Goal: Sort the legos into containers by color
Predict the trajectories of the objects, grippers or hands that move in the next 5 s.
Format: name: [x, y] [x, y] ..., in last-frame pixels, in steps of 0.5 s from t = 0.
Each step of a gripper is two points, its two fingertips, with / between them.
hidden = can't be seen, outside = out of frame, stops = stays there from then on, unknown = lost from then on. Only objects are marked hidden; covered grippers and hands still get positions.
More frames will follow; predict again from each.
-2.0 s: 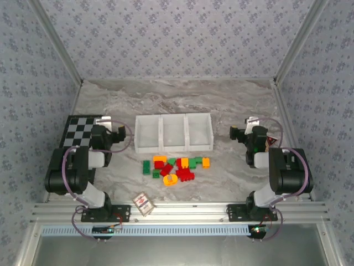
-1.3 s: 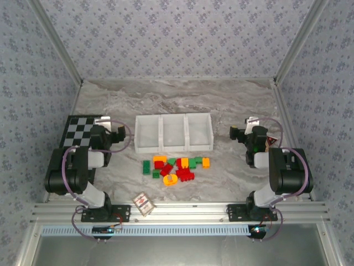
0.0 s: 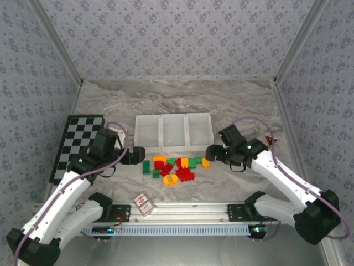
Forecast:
small orange brick: [206, 162] [206, 162] [206, 162] [206, 162] [207, 162] [207, 158] [202, 150] [197, 143] stops
robot's right gripper: [210, 156]/[227, 159] [200, 163]/[216, 163] [199, 165]/[212, 164] [201, 167]/[211, 165] [206, 167]/[213, 166] [209, 157]/[215, 156] [196, 138]/[202, 137] [194, 139]/[202, 137] [193, 136]/[203, 135] [199, 161]/[208, 150] [202, 173]/[205, 156]

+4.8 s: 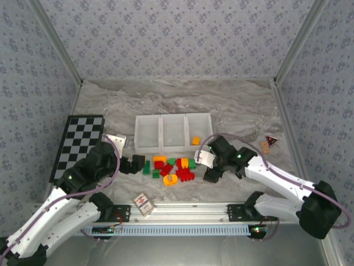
small rounded green brick: [198, 160] hidden hidden hidden hidden hidden hidden hidden hidden [172, 134] [172, 135]
robot's right gripper: [205, 176]/[209, 160] [200, 173]/[202, 158] [199, 169]/[199, 156] [198, 166]/[198, 155] [198, 165]/[198, 155] [199, 165]/[199, 157] [199, 162]/[199, 158] [180, 136]/[180, 131] [172, 132]/[172, 128] [172, 137]/[172, 131] [171, 137]/[171, 127]

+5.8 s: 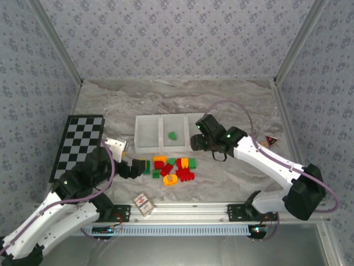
green brick: [192, 163] [192, 163] [192, 163] [192, 163] [195, 163] [198, 163] [198, 163] [198, 163] [198, 162] [194, 157] [184, 143]
robot's right gripper: [195, 143]/[207, 142] [191, 158]/[206, 158] [186, 164]/[201, 162] [186, 167]/[200, 164] [192, 168]/[205, 165] [200, 165]/[213, 163] [192, 168]/[206, 162] [193, 169]/[207, 162] [194, 166]/[204, 161] [194, 160]/[199, 158] [178, 128]/[184, 126]

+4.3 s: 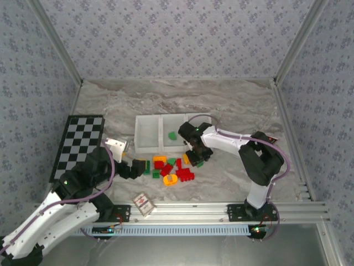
green brick: [199, 162] [188, 149] [177, 135] [169, 125] [169, 131] stops
robot's right gripper: [196, 163]/[201, 161] [185, 145]/[191, 142] [173, 123]/[179, 122] [166, 124]/[174, 122] [166, 130]/[176, 126] [183, 140]/[198, 137] [183, 153]/[199, 152] [183, 157]/[197, 156] [181, 156]/[192, 155] [183, 157]/[191, 156] [185, 157]/[191, 156]

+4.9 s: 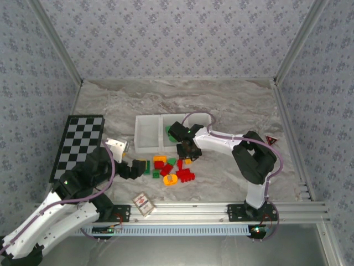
small orange brick: [188, 159] [191, 155] [195, 136] [195, 125] [193, 128] stops
robot's right gripper: [184, 157]/[191, 156] [187, 151]/[194, 150] [195, 128]/[201, 128] [192, 123]/[198, 123] [189, 123]/[199, 123] [190, 134]/[201, 130] [191, 177]/[193, 164] [187, 183]/[187, 169] [188, 182]/[188, 169] [188, 183]/[187, 173] [186, 179]/[186, 175]

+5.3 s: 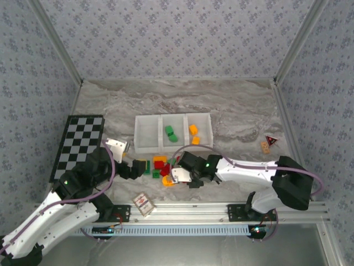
long red studded brick: [188, 178] hidden [192, 181] [192, 181] [192, 181] [192, 181] [192, 182] [191, 180] [170, 158] [153, 142] [148, 139]
robot's left gripper: [126, 154]/[144, 161] [126, 154]/[144, 161] [126, 154]/[144, 161] [126, 154]/[144, 161] [126, 154]/[144, 161] [126, 154]/[144, 161] [126, 154]/[144, 161] [126, 154]/[144, 161] [124, 153]/[143, 160] [113, 151]/[133, 156] [112, 151]/[133, 156]
robot's right gripper: [189, 180]/[189, 176] [191, 182]/[191, 175] [194, 183]/[194, 171] [200, 185]/[200, 174] [201, 186]/[201, 175] [199, 183]/[199, 174] [198, 184]/[198, 178] [197, 184]/[197, 180] [178, 161]/[179, 158] [148, 132]/[151, 130] [145, 132]/[149, 131]

